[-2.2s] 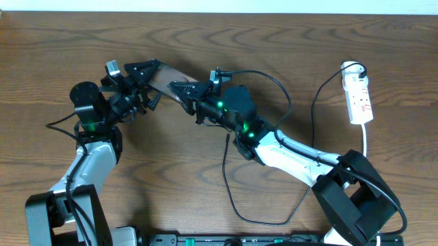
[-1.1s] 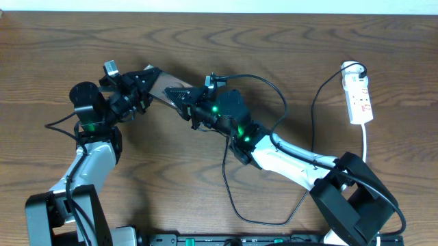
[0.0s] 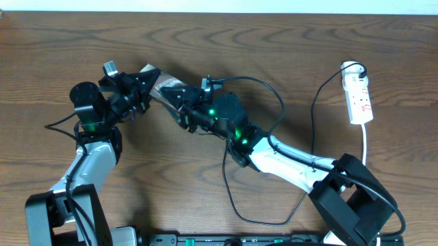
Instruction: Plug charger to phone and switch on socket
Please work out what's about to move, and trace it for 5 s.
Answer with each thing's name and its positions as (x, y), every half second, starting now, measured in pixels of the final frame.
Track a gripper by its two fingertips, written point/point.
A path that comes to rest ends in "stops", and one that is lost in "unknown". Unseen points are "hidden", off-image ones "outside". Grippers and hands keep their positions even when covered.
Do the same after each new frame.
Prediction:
Galaxy smartphone: (168, 87) (157, 89) (117, 98) (112, 109) stops
robot's left gripper: (158, 71)/(158, 71) (149, 71)/(149, 70) (102, 83)/(102, 82) (103, 89)/(103, 89) stops
robot's right gripper: (161, 89)/(164, 103) (161, 84)/(166, 108) (185, 77)/(191, 98) (196, 104)/(219, 126) (209, 127)/(240, 140) (202, 135)/(233, 147) (218, 132)/(247, 146) (214, 134)/(243, 144) (217, 136)/(245, 145) (216, 143)/(242, 150) (220, 144)/(239, 149)

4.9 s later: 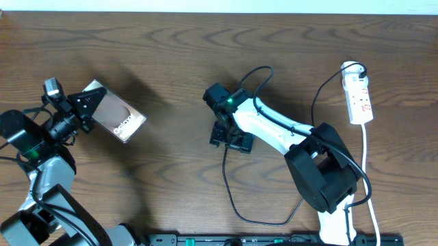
black charger cable: (305, 193) (305, 193) (305, 193) (305, 193) (305, 193) (305, 193) (305, 193) (305, 193) (303, 189) (301, 185) (298, 180)
robot's right gripper: (219, 144)/(240, 150) (223, 144)/(238, 148) (224, 145)/(239, 149) (224, 144)/(238, 148) (230, 145)/(233, 146) (227, 143)/(232, 144) (229, 143)/(232, 144) (230, 143)/(230, 143) (232, 147)/(232, 147) (239, 144)/(239, 144) (225, 100)/(225, 100)

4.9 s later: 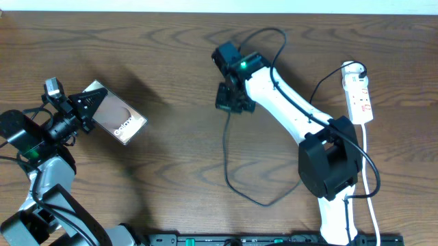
Galaxy smartphone: (114, 112) (114, 113) (114, 113) (114, 113) (114, 113) (114, 114) (114, 114) (117, 114) (124, 113) stops
black charger cable: (299, 182) (295, 174) (290, 167) (289, 166) (288, 167) (291, 172) (289, 176) (285, 179) (282, 180) stops
robot's left gripper: (105, 91)/(105, 90) (106, 92)/(105, 91) (106, 92)/(106, 92) (107, 92)/(106, 92) (107, 92)/(106, 92) (107, 92)/(106, 92) (106, 92)/(106, 92) (112, 92)/(111, 91) (118, 90)/(118, 90) (119, 90)/(119, 90) (122, 89)/(122, 89)
robot's right gripper: (229, 106)/(229, 106) (206, 96)/(206, 96) (200, 98)/(200, 98) (190, 100)/(190, 100) (178, 115)/(178, 115) (179, 130)/(179, 130) (167, 145)/(167, 145) (162, 149)/(162, 149) (161, 153)/(161, 153) (158, 152)/(158, 152) (156, 151)/(156, 151)

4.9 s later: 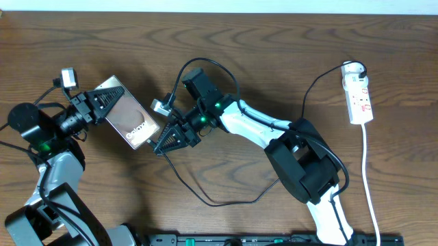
Galaxy smartphone: (127, 112) (127, 112) (127, 112) (126, 109) (126, 106) (123, 103) (121, 100) (120, 99) (124, 103) stops
black charger cable: (280, 178) (280, 178) (280, 177) (281, 176) (281, 175) (279, 173) (277, 169) stops
robot's left gripper: (122, 89)/(122, 89) (122, 89)/(122, 89) (122, 89)/(122, 89) (120, 87)/(120, 86) (124, 84)/(124, 83) (122, 81)/(122, 81) (117, 77)/(117, 77) (117, 76)/(117, 76) (120, 79)/(120, 79) (125, 82)/(125, 82) (125, 84)/(125, 83)
robot's right gripper: (156, 151)/(156, 151) (155, 151)/(155, 151) (156, 149)/(156, 149) (157, 146)/(157, 146) (155, 144)/(155, 144) (153, 141)/(153, 141) (149, 136)/(149, 136) (148, 134)/(148, 134) (149, 131)/(148, 126) (148, 124)/(149, 116) (172, 80)/(176, 80)

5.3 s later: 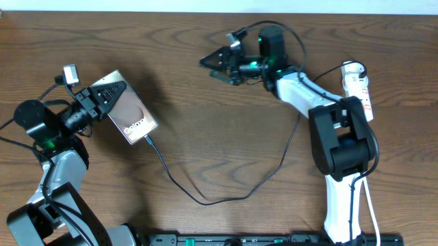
Galaxy smartphone: (125, 107) (125, 107) (137, 123) (148, 134) (155, 139) (155, 140) (156, 141) (157, 142) (157, 144) (159, 142) (159, 140)
black charger cable: (280, 167) (280, 167) (290, 171) (297, 173) (301, 174) stops
robot's left gripper: (124, 84)/(124, 84) (124, 84)/(124, 84) (131, 105)/(131, 105) (145, 126)/(145, 125) (147, 126)/(147, 125) (146, 127)/(150, 121) (146, 131)/(152, 120) (145, 136)/(152, 122) (142, 142)/(151, 126) (141, 145)/(150, 129) (133, 153)/(145, 137)
robot's right gripper: (202, 63)/(211, 73) (233, 61)/(253, 73) (264, 48)/(295, 58) (273, 64)/(306, 73) (273, 66)/(306, 75) (273, 67)/(307, 76) (274, 70)/(307, 79) (275, 71)/(308, 80) (275, 71)/(310, 80) (276, 70)/(311, 80) (277, 72)/(313, 82)

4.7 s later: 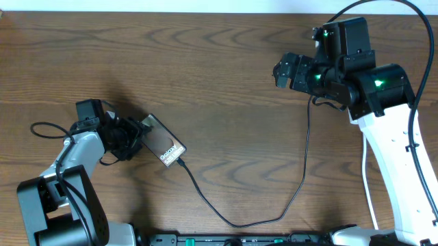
robot's left gripper: (139, 147)/(149, 131) (125, 164)/(141, 145) (119, 121)/(146, 108) (138, 99)/(174, 94) stops
robot's right gripper: (276, 70)/(311, 80) (278, 72)/(314, 82) (279, 77)/(315, 86) (279, 81)/(316, 90) (286, 77)/(323, 87) (379, 56)/(412, 75) (388, 76)/(414, 93) (361, 81)/(384, 91) (349, 76)/(373, 83) (344, 78)/(368, 84) (345, 79)/(370, 84)

